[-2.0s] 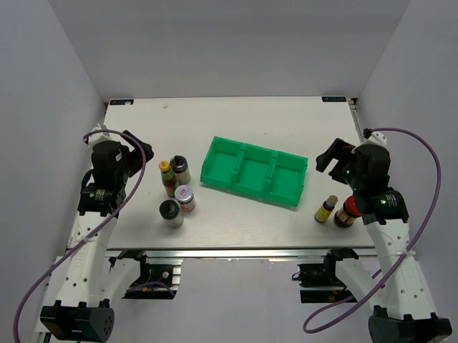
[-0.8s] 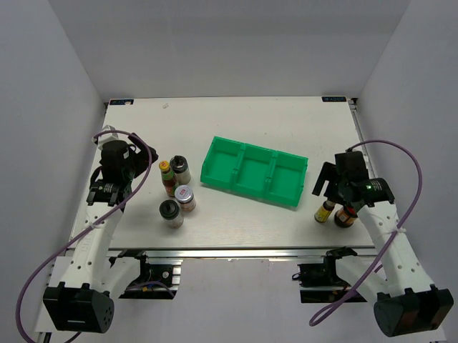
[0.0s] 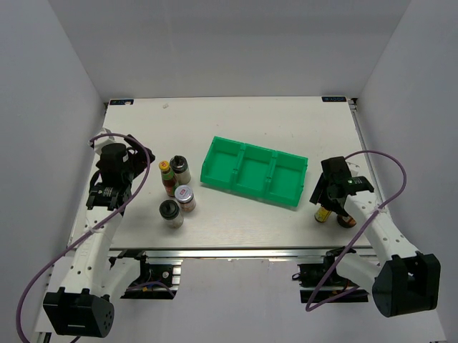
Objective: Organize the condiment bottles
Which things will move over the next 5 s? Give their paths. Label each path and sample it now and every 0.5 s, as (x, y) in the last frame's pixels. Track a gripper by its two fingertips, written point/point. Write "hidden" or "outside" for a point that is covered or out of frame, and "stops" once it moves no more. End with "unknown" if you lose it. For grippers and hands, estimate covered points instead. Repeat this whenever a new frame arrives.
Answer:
small yellow-label bottle: (326, 209) (326, 206) (325, 181) (307, 157) (289, 159) (288, 164) stops
robot's right gripper: (317, 203)/(337, 211) (321, 202)/(332, 206) (324, 173)/(335, 177) (298, 158)/(309, 160) (286, 160)/(297, 161) (283, 163)/(297, 164) (282, 151)/(304, 155) (323, 160)/(347, 171) (348, 191)/(371, 207) (347, 204)/(366, 220) (345, 204)/(361, 218)

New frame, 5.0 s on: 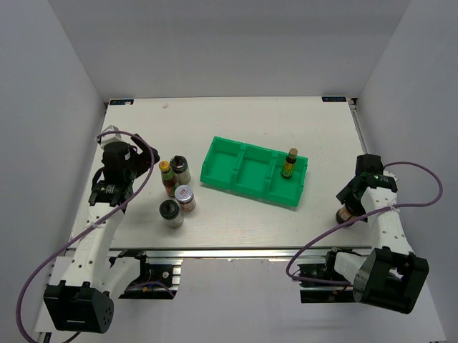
red-lid dark sauce jar: (349, 210) (337, 203) (296, 187) (269, 154) (257, 150) (254, 153) stops
robot's left gripper: (136, 164)/(155, 151) (135, 164)/(154, 150) (135, 165)/(154, 152) (134, 166)/(153, 152) (132, 167)/(151, 153) (132, 167)/(151, 153) (132, 167)/(151, 153) (133, 167)/(151, 153) (136, 171)/(155, 157) (158, 171)/(181, 164) (155, 171)/(178, 164)
robot's right gripper: (345, 204)/(361, 218) (333, 197)/(350, 209) (296, 185)/(314, 189) (261, 151)/(279, 152) (249, 147)/(267, 146) (248, 153)/(265, 152) (247, 155)/(264, 155) (244, 152)/(265, 152) (249, 135)/(272, 135) (251, 143)/(274, 141) (252, 151)/(275, 149)

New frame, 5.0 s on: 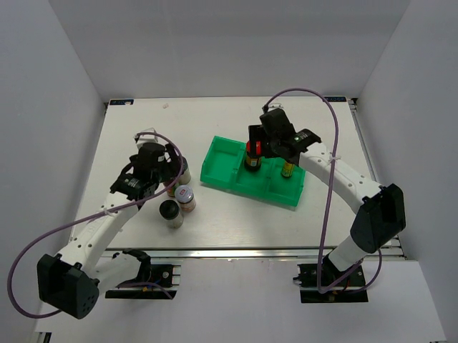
yellow-cap green-label sauce bottle: (169, 179) (169, 179) (169, 179) (168, 178) (165, 167) (159, 149) (186, 139) (256, 159) (277, 156) (285, 166) (287, 171)
robot's left gripper: (156, 171)/(178, 165) (158, 171)/(175, 167) (160, 169)/(171, 167) (159, 169)/(170, 167) (155, 152)/(166, 151) (148, 131)/(159, 129) (172, 114)/(183, 115) (257, 139)/(266, 146) (279, 136)/(288, 143) (287, 149)/(295, 155) (289, 153)/(297, 159)
robot's right gripper: (252, 152)/(275, 150) (260, 159)/(283, 157) (265, 164)/(289, 163) (269, 170)/(292, 169) (269, 173)/(292, 172) (272, 167)/(296, 166) (290, 160)/(315, 164) (326, 180)/(348, 193) (329, 181)/(350, 196) (328, 181)/(348, 195) (325, 182)/(346, 195)

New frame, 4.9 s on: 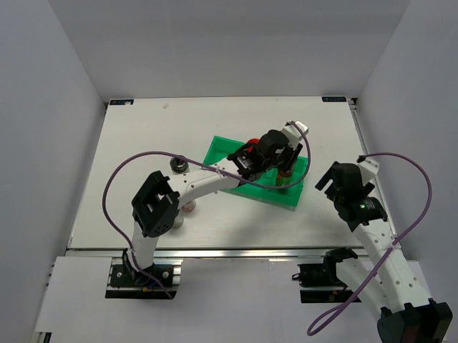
silver-lid jar: (185, 198) (185, 198) (185, 198) (185, 198) (185, 198) (185, 198) (185, 198) (185, 198) (189, 197) (194, 183) (216, 169)
robot's left gripper: (289, 153)/(297, 159) (289, 157)/(297, 163) (288, 153)/(304, 164) (281, 147)/(301, 161) (206, 158)/(231, 158) (180, 180)/(204, 175) (175, 187)/(198, 182) (174, 195)/(197, 191) (180, 195)/(197, 192) (182, 182)/(200, 180) (211, 159)/(229, 161)
robot's right gripper: (325, 182)/(346, 195) (324, 181)/(345, 195) (324, 181)/(345, 194) (322, 176)/(344, 187) (312, 158)/(334, 164) (257, 147)/(280, 142) (242, 162)/(264, 155) (243, 166)/(266, 160) (250, 171)/(272, 167) (264, 159)/(289, 159) (315, 151)/(340, 161)

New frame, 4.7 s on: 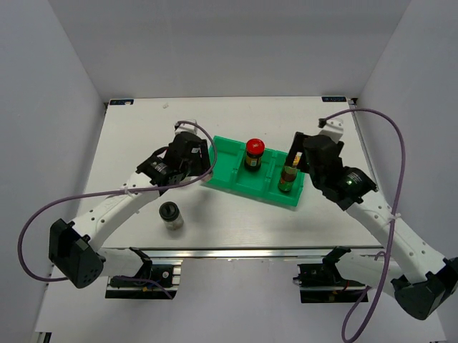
silver-lid jar: (203, 169) (228, 169) (250, 169) (253, 173) stops
glass shaker with black knobbed cap: (180, 169) (180, 169) (180, 169) (180, 169) (180, 169) (180, 169) hidden hidden (181, 169) (182, 167) (206, 149)
robot's left gripper: (191, 165)/(209, 164) (235, 156)/(252, 160) (242, 159)/(258, 164) (245, 166)/(261, 171) (244, 166)/(262, 172) (246, 158)/(268, 165) (184, 163)/(209, 161) (164, 170)/(187, 165) (169, 166)/(190, 161) (172, 167)/(188, 164) (190, 138)/(207, 137)
robot's right gripper: (292, 152)/(317, 157) (323, 157)/(347, 168) (324, 158)/(348, 170) (324, 160)/(348, 171) (324, 161)/(348, 172) (323, 160)/(347, 171) (318, 161)/(343, 170) (315, 164)/(339, 172) (317, 163)/(341, 172) stops

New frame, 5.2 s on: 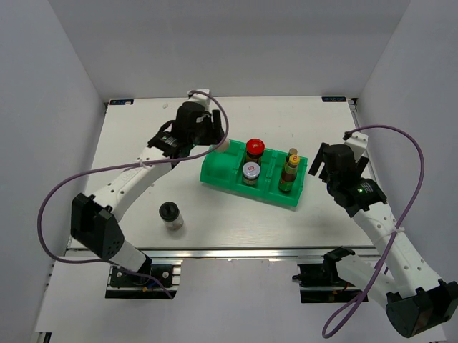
glass shaker with black knobbed cap: (218, 139) (223, 146) (224, 148) stops
glass shaker with flat black lid: (171, 216) (171, 216) (171, 216) (171, 216) (171, 216) (171, 216) (171, 216) (173, 214) (176, 212) (195, 184) (217, 159)
robot's left gripper: (205, 132)/(222, 133) (213, 141)/(230, 143) (216, 141)/(233, 143) (214, 145)/(230, 147) (209, 142)/(231, 145) (170, 180)/(194, 175) (152, 211)/(176, 203) (159, 214)/(183, 209) (164, 213)/(182, 209) (186, 175)/(203, 172) (206, 157)/(223, 157)

